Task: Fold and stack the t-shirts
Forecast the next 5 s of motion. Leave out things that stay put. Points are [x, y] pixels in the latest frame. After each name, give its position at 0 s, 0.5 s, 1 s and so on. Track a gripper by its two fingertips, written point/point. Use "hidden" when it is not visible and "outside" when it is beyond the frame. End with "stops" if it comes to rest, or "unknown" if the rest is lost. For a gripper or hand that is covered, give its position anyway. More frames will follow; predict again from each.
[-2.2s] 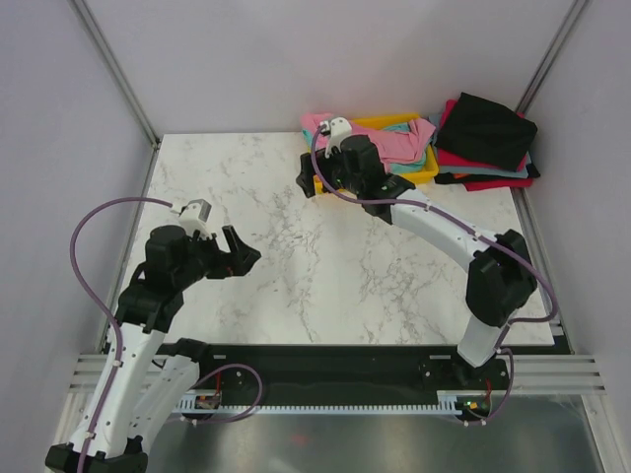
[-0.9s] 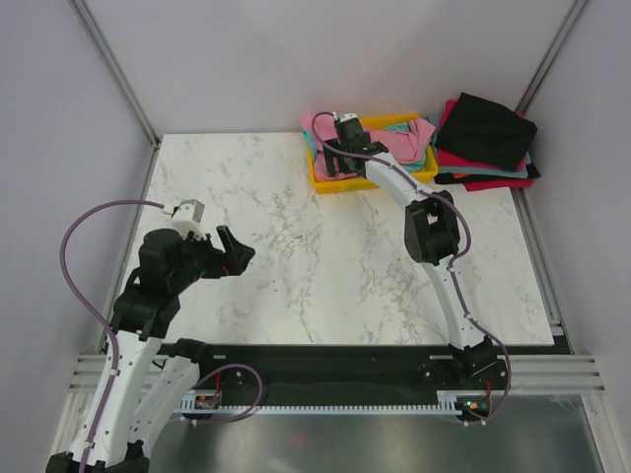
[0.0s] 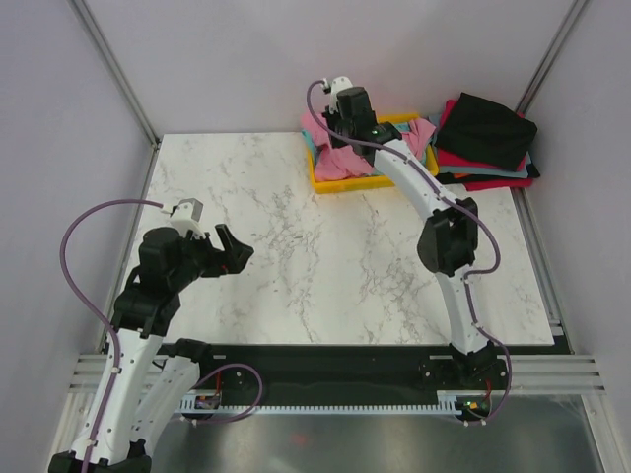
pink t-shirt: [361, 147] [357, 165] [375, 219] [376, 220] [376, 220] [376, 220] [376, 220] [376, 219] [374, 219] [370, 215] [353, 249]
robot's left gripper: [222, 250]/[251, 248] [221, 250]/[251, 248] [227, 251]/[254, 249] [267, 262]/[292, 259] [276, 262]/[299, 257] [265, 260]/[288, 256] [265, 266]/[289, 261] [285, 255]/[305, 251] [299, 255]/[307, 254] [290, 242]/[290, 242] [166, 160]/[166, 160]
robot's right gripper: [331, 134]/[331, 134] [401, 95]/[440, 91] [407, 217]/[442, 222] [372, 264]/[402, 264] [341, 282]/[361, 275] [347, 285]/[360, 280] [356, 279]/[356, 279] [383, 276]/[383, 276] [383, 279]/[383, 279] [398, 252]/[398, 252] [598, 170]/[598, 170]

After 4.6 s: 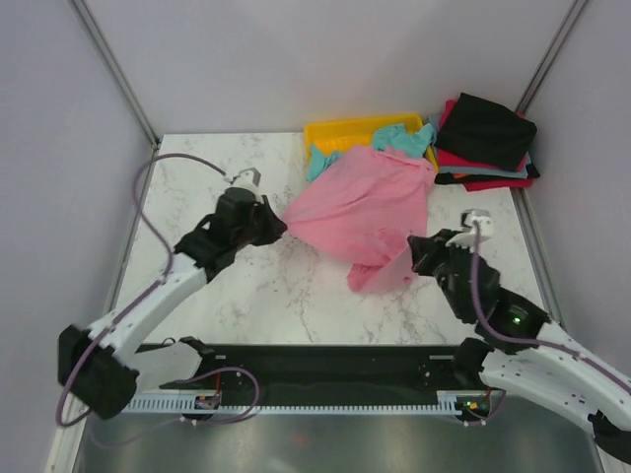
pink t-shirt: [368, 211] [351, 255] [334, 280] [322, 280] [320, 280] [319, 280] [322, 275] [325, 268] [327, 263] stops
robot's left gripper: [285, 225]/[285, 225] [153, 162]/[153, 162] [126, 180]/[126, 180] [211, 178]/[214, 177] [202, 190]/[228, 181] [211, 238]/[234, 228] [229, 247]/[247, 236] [237, 223]/[252, 211] [210, 209]/[229, 196] [193, 290]/[205, 273] [204, 308]/[216, 294]
robot's right gripper: [410, 236]/[410, 236] [620, 169]/[620, 169] outside [413, 128]/[415, 128] [387, 149]/[418, 146] [386, 233]/[417, 235] [367, 228]/[395, 231] [371, 194]/[397, 199] [370, 185]/[397, 188] [357, 243]/[383, 243] [354, 258]/[377, 261]

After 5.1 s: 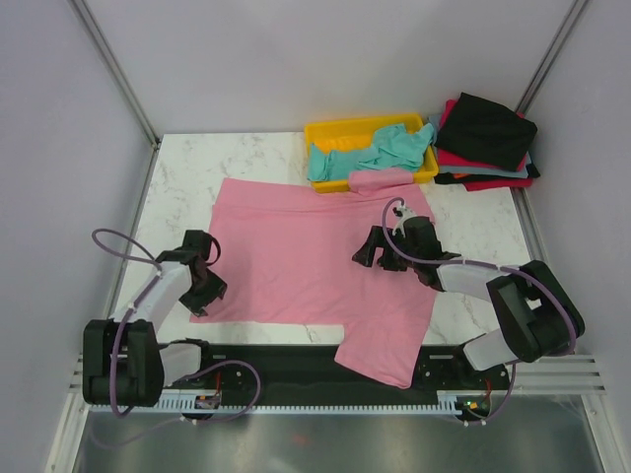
robot's left gripper: [205, 312]/[219, 297] [209, 315]/[221, 304] [224, 304]/[225, 304] [229, 268]/[230, 267] [205, 268]/[219, 255] [197, 290]/[206, 278] [201, 274]/[205, 268] [206, 267]/[206, 267] [212, 266]/[212, 266] [216, 265]/[216, 265] [218, 265]/[218, 265]
robot's right gripper: [354, 258]/[377, 260] [354, 256]/[376, 259] [367, 258]/[391, 263] [377, 283]/[406, 289] [369, 282]/[399, 284] [367, 289]/[395, 288] [367, 292]/[395, 289] [365, 308]/[395, 304] [371, 372]/[403, 362] [380, 391]/[407, 381] [386, 380]/[389, 379]

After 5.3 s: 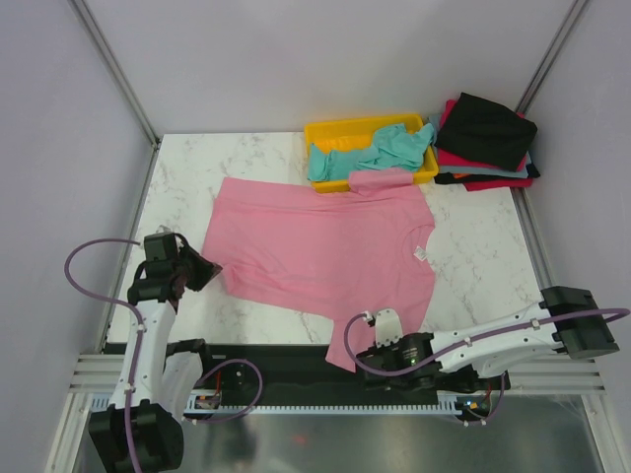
pink t-shirt: [331, 258] [327, 258] [321, 246] [320, 236] [320, 236] [321, 235] [322, 235] [322, 235] [324, 233] [328, 234] [333, 242]
robot's left gripper: [219, 267]/[219, 267] [216, 274]/[216, 274] [210, 269]/[210, 269] [200, 243]/[200, 243] [204, 232]/[204, 232] [202, 229]/[214, 221] [187, 248]/[202, 235] [202, 277]/[215, 261] [209, 260]/[210, 258] [212, 268]/[212, 268] [214, 283]/[225, 266]
robot's right gripper: [389, 376]/[389, 376] [387, 340]/[387, 340] [406, 277]/[406, 277] [414, 242]/[414, 242] [412, 233]/[412, 233] [402, 223]/[426, 223] [415, 235]/[439, 244] [410, 276]/[430, 287] [421, 286]/[421, 286] [448, 272]/[448, 272] [450, 267]/[472, 288]

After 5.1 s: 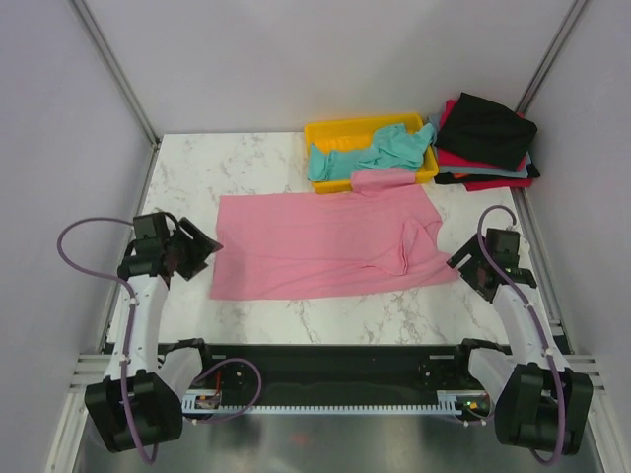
robot's left gripper: [206, 264]/[220, 246] [201, 252]/[217, 240] [202, 253]/[218, 241] [203, 253]/[218, 242] [203, 254]/[219, 242] [203, 254]/[219, 242] [203, 254]/[219, 243] [204, 255]/[220, 244] [204, 255]/[220, 244] [206, 255]/[222, 244] [203, 215]/[215, 206]
robot's right gripper: [450, 263]/[472, 284] [409, 245]/[433, 256] [396, 262]/[409, 266] [393, 246]/[393, 246] [378, 232]/[378, 232] [363, 200]/[381, 204] [384, 153]/[402, 157] [399, 167]/[416, 170] [404, 174]/[404, 174] [409, 171]/[409, 171] [406, 186]/[406, 186]

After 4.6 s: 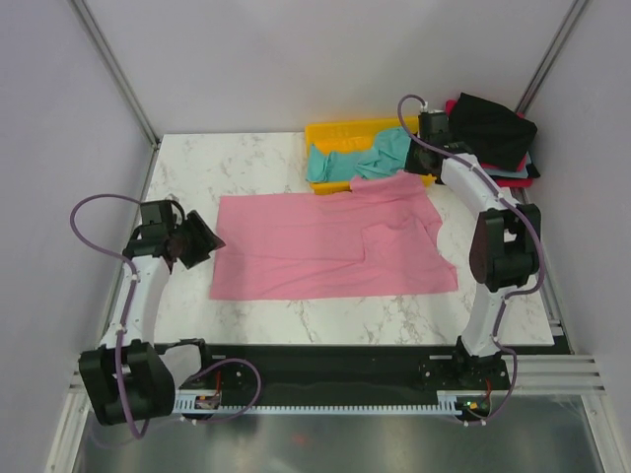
pink t-shirt: [334, 243] [331, 246] [331, 246] [331, 246] [331, 245] [330, 250] [329, 255] stops
robot's left gripper: [209, 254]/[223, 243] [204, 206]/[215, 197] [217, 211]/[227, 203] [223, 198]/[225, 197] [222, 193]/[222, 193] [216, 195]/[216, 195] [214, 202]/[214, 202] [195, 225]/[219, 213] [221, 220]/[242, 212] stops
robot's right gripper: [411, 169]/[411, 169] [404, 185]/[404, 185] [400, 182]/[400, 182] [399, 184]/[399, 184] [403, 181]/[403, 181] [413, 196]/[413, 196] [422, 213]/[422, 213] [424, 243]/[445, 252] [385, 234]/[400, 238] [382, 246]/[393, 247] [391, 267]/[405, 267]

